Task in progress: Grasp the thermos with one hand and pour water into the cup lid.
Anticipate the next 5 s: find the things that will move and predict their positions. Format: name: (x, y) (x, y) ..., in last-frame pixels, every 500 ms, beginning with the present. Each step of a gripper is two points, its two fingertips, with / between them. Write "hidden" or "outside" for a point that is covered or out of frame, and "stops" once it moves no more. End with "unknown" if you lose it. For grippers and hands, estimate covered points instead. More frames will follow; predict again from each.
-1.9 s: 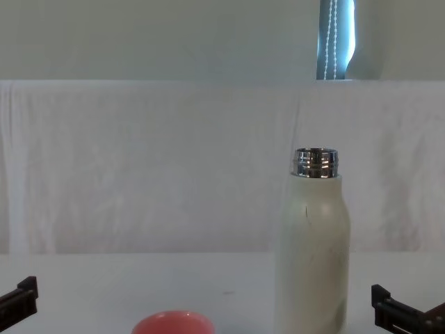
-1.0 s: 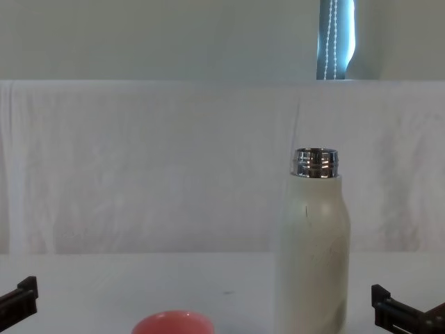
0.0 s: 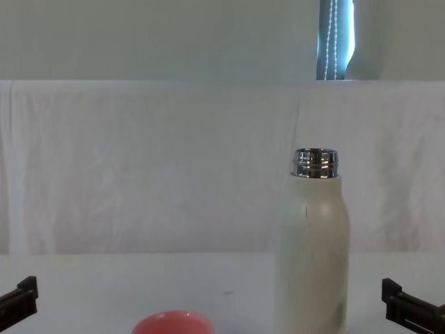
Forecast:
white thermos bottle: (312, 255) (312, 255) (312, 255) (312, 255) (312, 255) (312, 255) (312, 255) (312, 255) (312, 255) (315, 248) (327, 236)
robot's right gripper: (386, 274)/outside (365, 274)/(434, 265) (325, 278)/(391, 269) (298, 282)/(362, 270) (288, 274)/(350, 264) (283, 266)/(344, 257) (276, 261)/(336, 253) (275, 260)/(335, 252) (277, 260)/(333, 252) (279, 253)/(336, 245) (291, 239)/(347, 231)

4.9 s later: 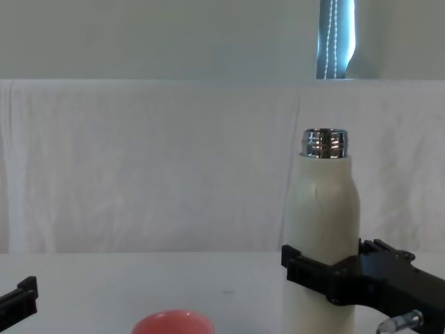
white thermos bottle: (322, 238) (339, 232) (338, 232) (332, 232) (324, 230) (302, 229) (285, 241) (277, 259) (276, 271) (280, 275) (288, 272)
robot's right gripper: (287, 241)/(343, 233) (305, 235)/(360, 226) (304, 239)/(358, 219) (296, 246)/(348, 214) (290, 250)/(337, 204) (269, 251)/(311, 194) (260, 266)/(296, 200) (252, 289)/(282, 219) (250, 306)/(274, 232) (259, 312)/(278, 237) (269, 309)/(285, 234)

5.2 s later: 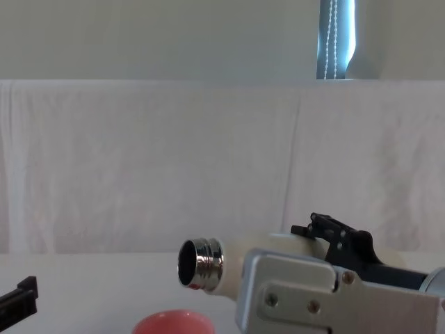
robot's right gripper: (276, 309)/(289, 235) (278, 314)/(288, 239) (277, 314)/(284, 239) (279, 316)/(282, 241) (283, 315)/(284, 240) (284, 310)/(285, 236) (280, 310)/(280, 235) stops

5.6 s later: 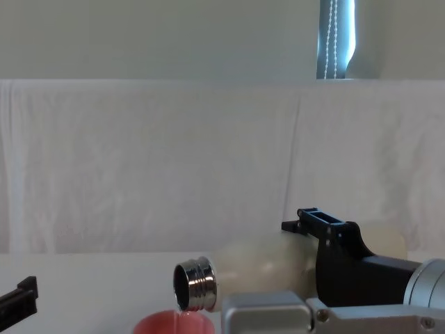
white thermos bottle: (292, 269) (292, 269) (292, 269) (292, 269) (293, 268) (293, 267) (294, 264) (295, 262) (295, 260) (293, 257) (290, 254)
robot's right gripper: (281, 307)/(280, 232) (281, 307)/(280, 232) (281, 307)/(280, 232) (281, 307)/(280, 232) (281, 307)/(280, 232) (282, 304)/(281, 230) (283, 299)/(281, 226) (284, 298)/(282, 225) (282, 296)/(281, 223) (280, 297)/(284, 223) (271, 290)/(287, 217)

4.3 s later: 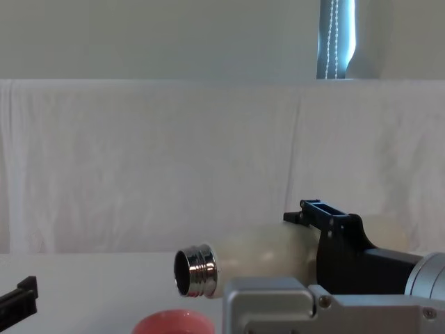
white thermos bottle: (293, 259) (291, 255) (288, 252) (301, 246) (317, 242) (324, 239) (330, 236) (340, 237) (350, 243) (354, 246) (359, 250)
robot's right gripper: (280, 297)/(282, 223) (275, 293)/(286, 219) (270, 283)/(296, 212) (276, 272)/(316, 210) (281, 262)/(330, 210) (288, 256)/(342, 210) (288, 253)/(343, 209) (300, 248)/(358, 217) (315, 254)/(375, 233) (317, 253)/(378, 239) (321, 256)/(381, 244)

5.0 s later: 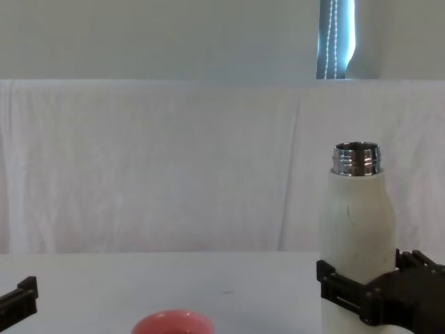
white thermos bottle: (359, 250) (357, 247) (355, 243) (354, 241) (354, 242) stops
robot's right gripper: (321, 256)/(381, 244) (321, 252)/(379, 242) (320, 245)/(377, 238) (321, 244)/(377, 238) (320, 244)/(377, 238) (319, 244)/(379, 238) (324, 248)/(383, 241) (331, 255)/(392, 247) (331, 271)/(393, 258) (321, 294)/(384, 277) (322, 312)/(387, 292)

